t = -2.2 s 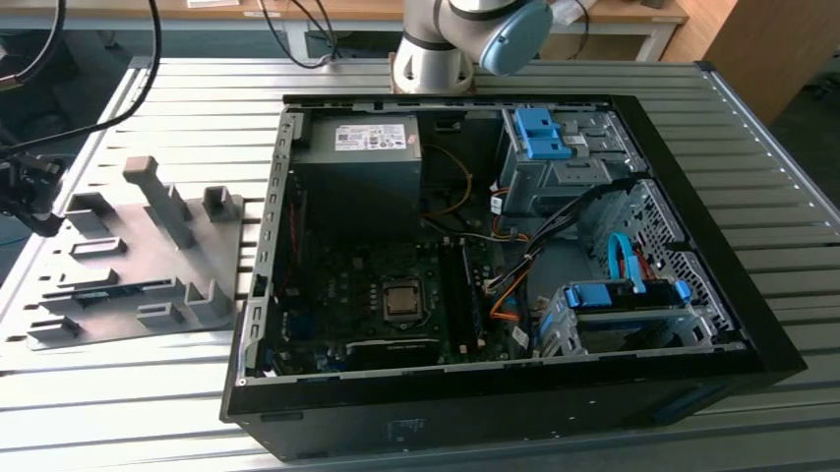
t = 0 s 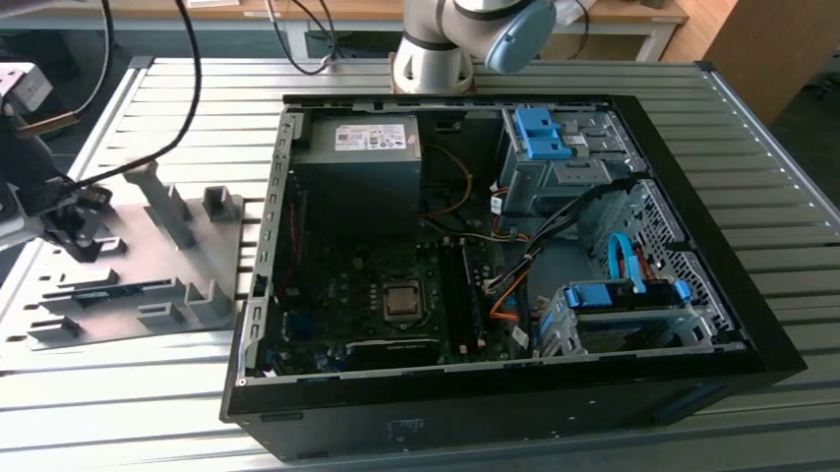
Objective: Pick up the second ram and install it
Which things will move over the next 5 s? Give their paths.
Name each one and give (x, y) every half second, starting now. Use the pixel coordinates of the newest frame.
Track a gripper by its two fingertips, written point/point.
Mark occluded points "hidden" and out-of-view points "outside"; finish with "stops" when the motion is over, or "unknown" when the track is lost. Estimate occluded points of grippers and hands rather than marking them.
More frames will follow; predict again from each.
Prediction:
gripper: (95, 264)/(95, 264) (100, 275)/(99, 275) (106, 281)/(106, 281) (110, 285)/(110, 285) stops

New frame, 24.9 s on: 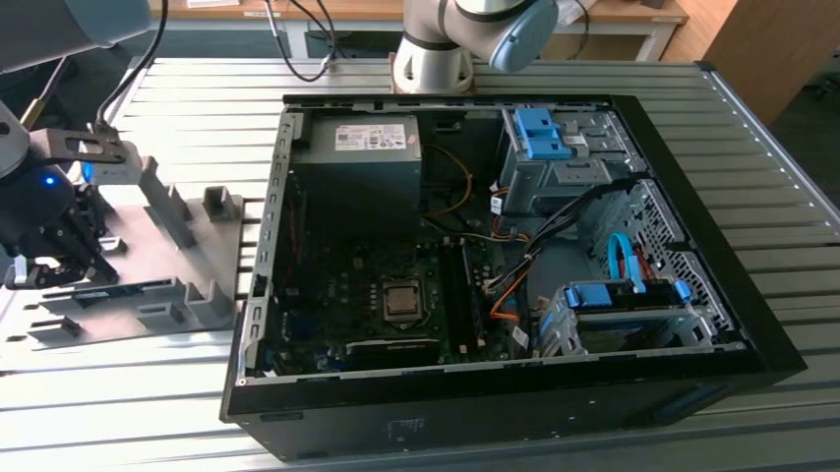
gripper: (108, 286)/(108, 286) (108, 286)/(108, 286) (109, 284)/(107, 288) (112, 276)/(103, 296) (113, 276)/(104, 297) (117, 281)/(108, 301) (121, 285)/(113, 305) (125, 289)/(117, 309) (126, 290)/(118, 310) (126, 291)/(119, 310) (124, 298)/(122, 303)

